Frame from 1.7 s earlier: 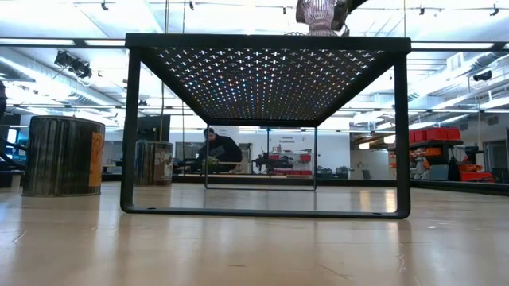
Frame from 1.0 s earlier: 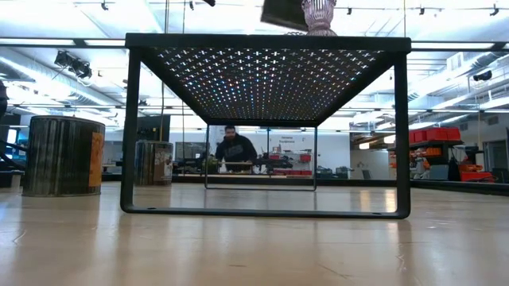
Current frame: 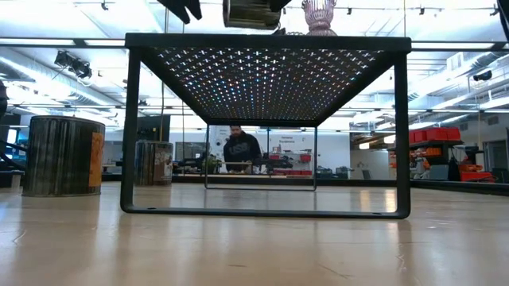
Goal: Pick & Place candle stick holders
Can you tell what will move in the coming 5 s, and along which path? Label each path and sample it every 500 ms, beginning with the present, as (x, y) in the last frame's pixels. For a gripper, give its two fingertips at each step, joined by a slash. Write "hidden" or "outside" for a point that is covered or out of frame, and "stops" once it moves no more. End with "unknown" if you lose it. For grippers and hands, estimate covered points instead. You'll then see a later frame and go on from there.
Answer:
ribbed smoky glass candle holder: (251, 5) (243, 12) (241, 13) (243, 4) (246, 0) (249, 2) (248, 8) stops
robot's left gripper: (189, 23)/(200, 19) (183, 27)/(192, 23) (183, 27)/(192, 23) (183, 25)/(194, 23) (182, 26)/(194, 22) (187, 25)/(199, 19) (188, 24)/(202, 18) (188, 24)/(202, 18) (197, 19)/(210, 2) outside outside
robot's right gripper: (275, 9)/outside (264, 14)/outside (272, 28)/(256, 6) (275, 0)/outside outside (302, 12)/outside (292, 12)/outside (293, 13)/outside (293, 13)/outside (294, 15)/outside (295, 17)/outside

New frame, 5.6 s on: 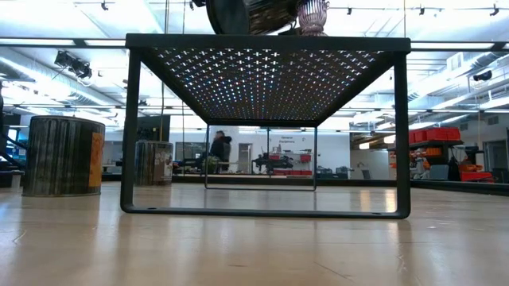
ribbed smoky glass candle holder: (251, 7) (250, 8) (247, 8) (230, 46) stops
robot's left gripper: (202, 3)/outside (202, 3)/outside (201, 3)/outside (203, 3)/outside (204, 3)/outside outside outside (185, 54)/(194, 52) (128, 77)/(141, 76) (99, 84)/(112, 83) (77, 79)/(92, 74)
robot's right gripper: (295, 18)/outside (292, 16)/outside (289, 14)/outside (288, 11)/outside (287, 6)/outside outside outside outside outside/(366, 7) outside/(366, 10) outside/(360, 5)

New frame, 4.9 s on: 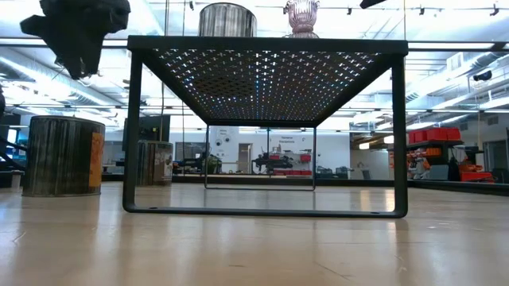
ribbed candle holder with orange label: (64, 156) (64, 156) (64, 156) (64, 156) (64, 156) (64, 156) (64, 156) (71, 156) (70, 153) (62, 147) (53, 141)
robot's left gripper: (79, 79)/(94, 75) (71, 83)/(99, 74) (55, 98)/(91, 93) (44, 113)/(81, 116) (53, 120)/(86, 125) (62, 125)/(91, 131) (41, 139)/(69, 147) (59, 140)/(89, 146) (71, 144)/(105, 145) (66, 143)/(98, 144) (49, 131)/(76, 132)
robot's right gripper: outside/(362, 7) outside/(359, 0) outside outside stops

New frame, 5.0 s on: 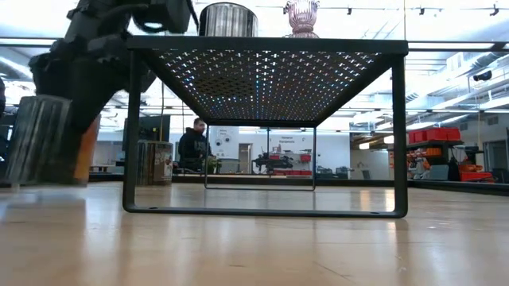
ribbed smoky glass candle holder: (227, 48) (227, 48) (227, 48) (227, 48) (227, 48) (228, 46) (228, 41) (227, 35) (227, 31) stops
ribbed candle holder with orange label: (53, 141) (103, 66) (154, 53) (185, 63) (214, 70) (228, 70) (236, 67) (242, 66) stops
robot's left gripper: (49, 131)/(76, 132) (94, 63)/(120, 56) (146, 48)/(175, 33) (176, 67)/(206, 51) (200, 67)/(231, 49) (200, 68)/(232, 49) (199, 63)/(233, 41) (210, 59)/(245, 34) (210, 66)/(246, 39) (216, 67)/(253, 39) (217, 67)/(254, 38)

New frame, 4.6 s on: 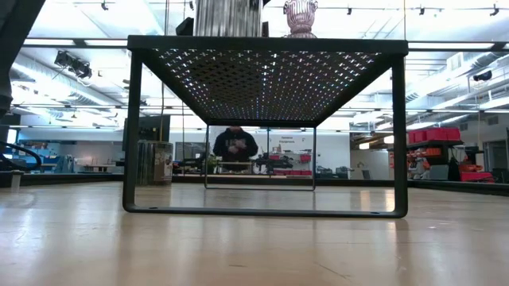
robot's left gripper: (216, 67)/(253, 38) (218, 67)/(255, 39) (228, 65)/(262, 32) (225, 67)/(260, 38) (221, 69)/(257, 43) (220, 70)/(255, 45) (218, 70)/(253, 45) (229, 68)/(263, 39) (238, 67)/(270, 36) (249, 65)/(279, 31) (245, 71)/(276, 44)

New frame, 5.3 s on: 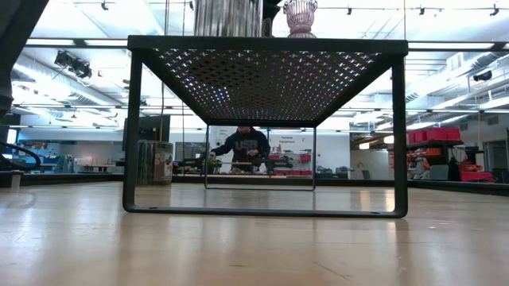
robot's left gripper: (238, 77)/(268, 56) (227, 77)/(258, 53) (226, 68)/(256, 44) (197, 52)/(222, 37) (138, 91)/(165, 89) (140, 96)/(163, 101) (130, 118)/(150, 125) (146, 130)/(168, 131) (159, 132)/(184, 130) (143, 135)/(167, 136) (147, 145)/(171, 141)

